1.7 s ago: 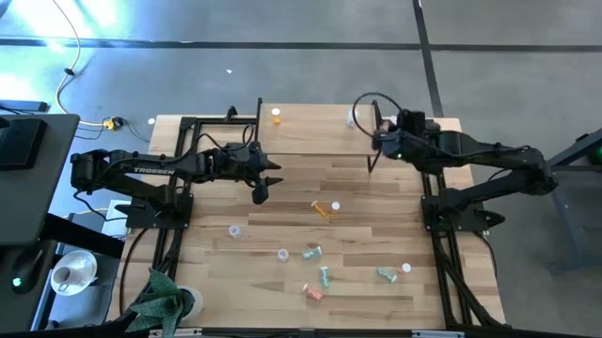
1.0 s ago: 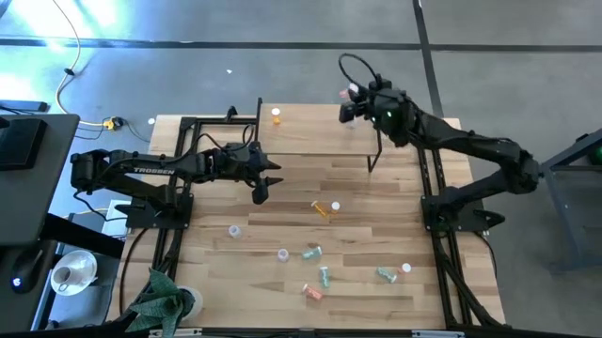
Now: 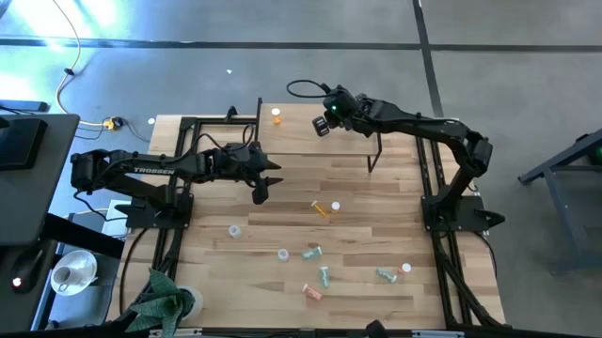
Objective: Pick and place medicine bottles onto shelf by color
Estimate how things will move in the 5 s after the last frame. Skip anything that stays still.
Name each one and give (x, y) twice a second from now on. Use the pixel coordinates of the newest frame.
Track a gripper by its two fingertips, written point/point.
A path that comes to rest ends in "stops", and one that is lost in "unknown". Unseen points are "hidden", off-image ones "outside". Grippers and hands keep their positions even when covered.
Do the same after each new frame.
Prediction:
robot's left gripper: (280, 168)/(282, 179) (280, 168)/(282, 179) (280, 168)/(282, 179) (280, 168)/(282, 179) (278, 171)/(280, 182) (278, 186)/(277, 197) (281, 195)/(279, 206) (287, 205)/(284, 217) (302, 221)/(298, 232) (313, 233)/(310, 245) (310, 237)/(308, 248)
robot's right gripper: (328, 113)/(333, 111) (324, 119)/(329, 116) (325, 120)/(329, 116) (322, 121)/(330, 115) (321, 115)/(330, 108) (330, 140)/(337, 131) (344, 159)/(351, 149) (360, 177)/(368, 168) stops

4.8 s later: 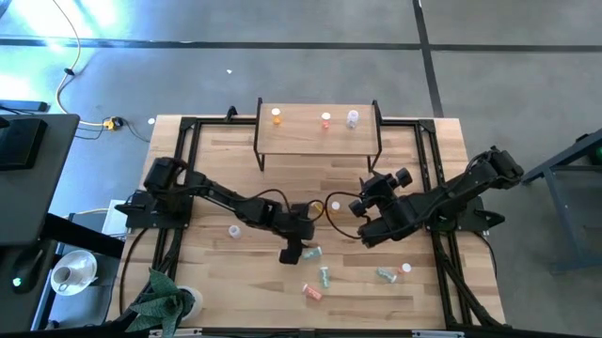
teal pill bottle: (312, 253) (312, 253) (312, 253) (313, 253) (313, 254) (313, 254) (313, 254) (312, 248) (306, 231) (293, 208) (288, 194)
clear pill bottle: hidden hidden (283, 255) (283, 255) (283, 256) (282, 257) (278, 263) (271, 270) stops
robot's left gripper: (311, 236)/(309, 247) (310, 237)/(308, 248) (309, 242)/(307, 253) (309, 241)/(308, 252) (310, 249)/(309, 260) (310, 246)/(310, 258) (309, 246)/(309, 257) (309, 247)/(309, 252) (302, 231)/(302, 236) (291, 205)/(290, 210) (286, 190)/(285, 195)
robot's right gripper: (361, 177)/(371, 171) (361, 177)/(371, 171) (360, 178)/(370, 171) (360, 178)/(370, 171) (360, 178)/(370, 171) (360, 178)/(370, 171) (360, 178)/(370, 171) (360, 178)/(370, 171) (359, 178)/(369, 172) (340, 182)/(349, 174) (302, 184)/(306, 173)

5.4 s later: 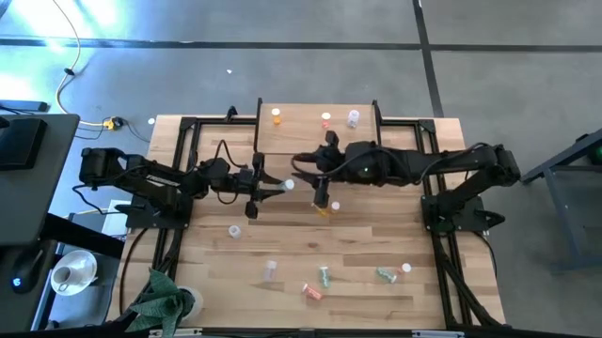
teal pill bottle: (286, 186) (286, 186) (286, 185) (287, 185) (287, 184) (287, 183) (288, 177) (294, 151) (308, 101) (306, 96) hidden
robot's left gripper: (286, 185)/(285, 191) (286, 186)/(285, 192) (286, 186)/(285, 192) (286, 185)/(285, 192) (286, 184)/(285, 190) (287, 183)/(286, 190) (287, 175)/(287, 189) (276, 163)/(279, 179) (267, 163)/(269, 178) stops
robot's right gripper: (292, 173)/(295, 160) (284, 195)/(282, 179) (287, 192)/(287, 177) (286, 190)/(286, 177) (287, 185)/(287, 177) (287, 185)/(287, 178) (288, 184)/(288, 177) (291, 154)/(293, 147) (309, 97)/(313, 92) (306, 91)/(310, 88) (301, 114)/(304, 110)

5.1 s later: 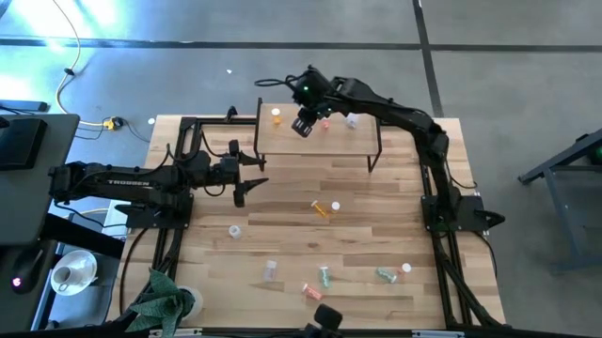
robot's left gripper: (267, 163)/(268, 178) (267, 163)/(268, 178) (267, 163)/(268, 178) (267, 163)/(268, 178) (267, 163)/(268, 178) (266, 165)/(268, 180) (264, 171)/(266, 186) (260, 170)/(261, 185) (257, 170)/(259, 184) (246, 153)/(252, 167) (246, 171)/(249, 185)
robot's right gripper: (301, 116)/(304, 112) (298, 121)/(300, 117) (299, 121)/(302, 116) (298, 122)/(303, 115) (300, 117)/(305, 110) (311, 144)/(315, 135) (315, 166)/(317, 157) (316, 194)/(318, 184) (301, 225)/(300, 214) (272, 235)/(270, 225) (268, 226)/(267, 215)

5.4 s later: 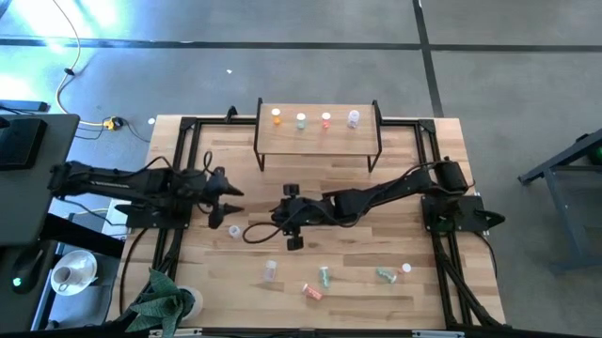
clear pill bottle: (235, 232) (235, 232) (235, 232) (235, 232) (235, 232) (235, 232) (234, 232) (246, 231) (255, 228) (264, 225) (268, 219)
robot's left gripper: (243, 196)/(243, 210) (234, 213)/(233, 227) (227, 221)/(226, 235) (227, 222)/(228, 236) (233, 222)/(235, 236) (237, 221)/(240, 235) (238, 225)/(239, 233) (250, 229)/(250, 238) (265, 225)/(264, 235) (272, 222)/(271, 232) (274, 215)/(273, 225)
robot's right gripper: (271, 224)/(271, 213) (276, 225)/(275, 214) (278, 225)/(277, 215) (279, 225)/(278, 215) (280, 225)/(279, 215) (281, 225)/(280, 215) (281, 225)/(280, 215) (278, 229)/(277, 218) (271, 237)/(269, 227) (267, 231)/(265, 220) (266, 224)/(265, 213)

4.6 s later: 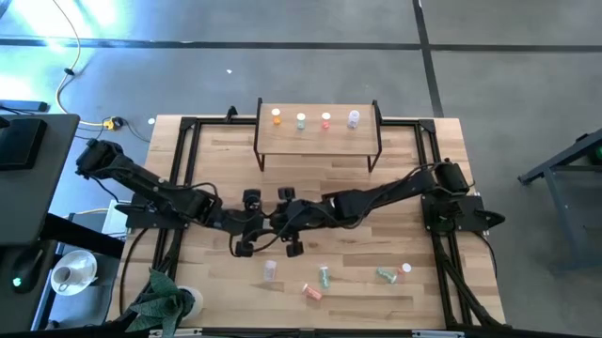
clear pill bottle: (266, 224) (268, 218) (271, 216) (272, 216) (273, 216) (273, 216) (277, 211) (297, 188) (318, 168) (337, 158) (347, 149)
robot's left gripper: (273, 220)/(272, 229) (275, 214)/(274, 224) (276, 212)/(276, 222) (280, 212)/(280, 222) (281, 212)/(281, 222) (281, 212)/(281, 222) (281, 208)/(281, 225) (277, 204)/(277, 222) stops
robot's right gripper: (267, 230)/(266, 219) (266, 221)/(266, 210) (268, 221)/(268, 207) (272, 224)/(271, 209) (271, 222)/(271, 211) (271, 220)/(271, 212) (274, 221)/(273, 213) (290, 195)/(292, 186) (317, 171)/(320, 163) (336, 164)/(341, 157) (345, 144)/(350, 139)

